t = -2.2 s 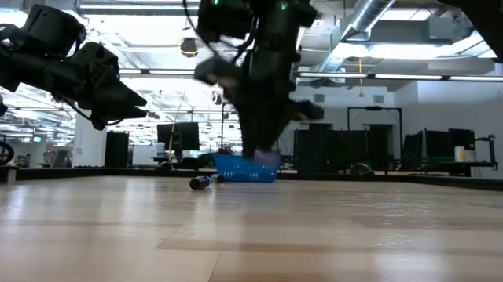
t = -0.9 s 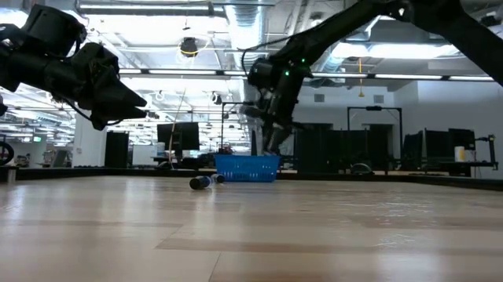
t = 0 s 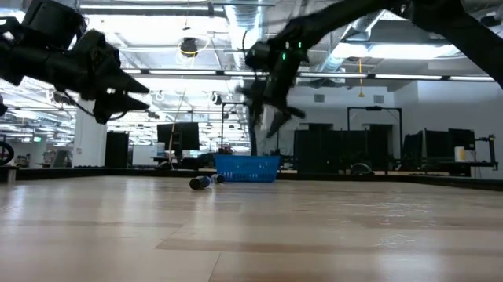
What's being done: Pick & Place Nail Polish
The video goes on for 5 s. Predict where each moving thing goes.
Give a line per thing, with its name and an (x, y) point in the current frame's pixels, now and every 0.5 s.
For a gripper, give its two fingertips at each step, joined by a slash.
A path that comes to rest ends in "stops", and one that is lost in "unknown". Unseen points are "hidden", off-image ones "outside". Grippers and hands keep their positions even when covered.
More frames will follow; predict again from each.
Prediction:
blue nail polish bottle: (200, 183) (200, 183) (200, 183) (199, 183) (198, 183) (196, 169) (193, 153) (199, 134) (218, 112) (227, 109) (233, 138)
robot's left gripper: (149, 107)/(148, 92) (165, 124)/(172, 113) (187, 160)/(198, 152) (188, 173)/(203, 167) (189, 184)/(204, 180) (182, 190)/(190, 189) (182, 186)/(185, 186) (205, 116)/(208, 115) (215, 107)/(217, 106) (221, 111)/(223, 110) (227, 140)/(229, 139)
robot's right gripper: (249, 134)/(265, 140) (265, 47)/(279, 54) (309, 5)/(325, 12) outside/(327, 5) outside/(329, 1) outside/(330, 1) outside outside outside (428, 13)/(428, 13) (432, 54)/(432, 54)

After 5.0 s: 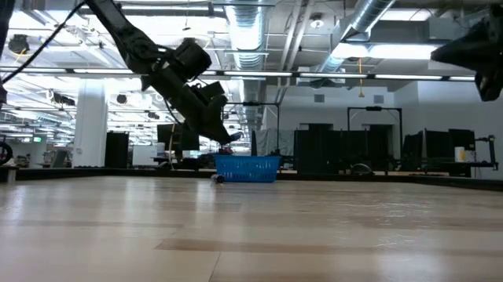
clear nail polish bottle with black cap: (218, 179) (218, 179) (218, 179) (218, 179) (217, 179) (217, 178) (216, 178) (216, 179) (214, 179) (211, 180) (207, 168)
robot's left gripper: (227, 140)/(229, 139) (224, 145)/(228, 144) (226, 116)/(232, 113) (231, 129)/(221, 132) (229, 162)/(217, 169) (220, 178)/(207, 185) (217, 142)/(211, 144) (198, 155)/(203, 152) (210, 160)/(222, 160) (211, 181)/(224, 183) (201, 190)/(207, 190)
robot's right gripper: (432, 54)/(432, 54) (429, 71)/(429, 71) (429, 74)/(429, 74) (429, 76)/(429, 76) stops

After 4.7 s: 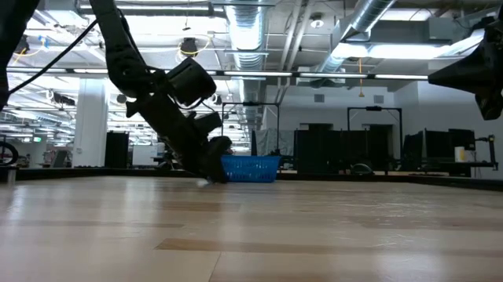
clear nail polish bottle with black cap: (210, 181) (206, 159) (214, 140) (224, 122) (230, 123) (229, 142) hidden hidden hidden hidden hidden
robot's left gripper: (210, 187)/(219, 188) (197, 179)/(202, 178) (212, 106)/(216, 102) (211, 106)/(216, 103) (229, 131)/(233, 130) (223, 143)/(230, 142) (221, 94)/(227, 90) (159, 47)/(159, 47) (143, 67)/(143, 67) (142, 74)/(142, 74) (127, 60)/(127, 60)
robot's right gripper: (429, 79)/(429, 79) (429, 79)/(429, 79) (435, 70)/(435, 70) (441, 65)/(441, 65) (432, 71)/(432, 71) stops

